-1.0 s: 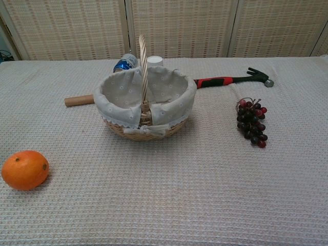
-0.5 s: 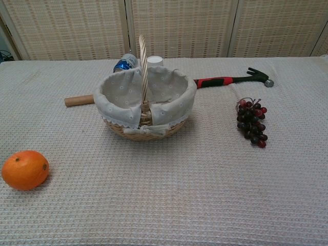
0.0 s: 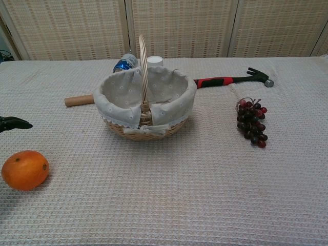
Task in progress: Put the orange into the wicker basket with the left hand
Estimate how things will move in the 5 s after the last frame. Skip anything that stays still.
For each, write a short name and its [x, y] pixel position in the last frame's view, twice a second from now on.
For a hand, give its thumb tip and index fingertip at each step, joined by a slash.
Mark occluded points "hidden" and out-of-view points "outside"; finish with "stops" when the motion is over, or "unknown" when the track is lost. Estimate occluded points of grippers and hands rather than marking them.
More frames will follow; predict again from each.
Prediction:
orange: [25, 170] [28, 162] [26, 149] [31, 86] [71, 73] [84, 68] [99, 59] [121, 64] [137, 81] [132, 113] [132, 113]
left robot hand: [0, 172]/[32, 126] [25, 177]/[53, 132] [34, 167]/[53, 134] [42, 104]/[54, 79] [81, 90]/[90, 68] [91, 84]/[101, 64] [106, 76]/[116, 55] [129, 78]/[137, 55] [144, 84]/[150, 54] [129, 83]/[133, 44] [78, 81]/[98, 52]

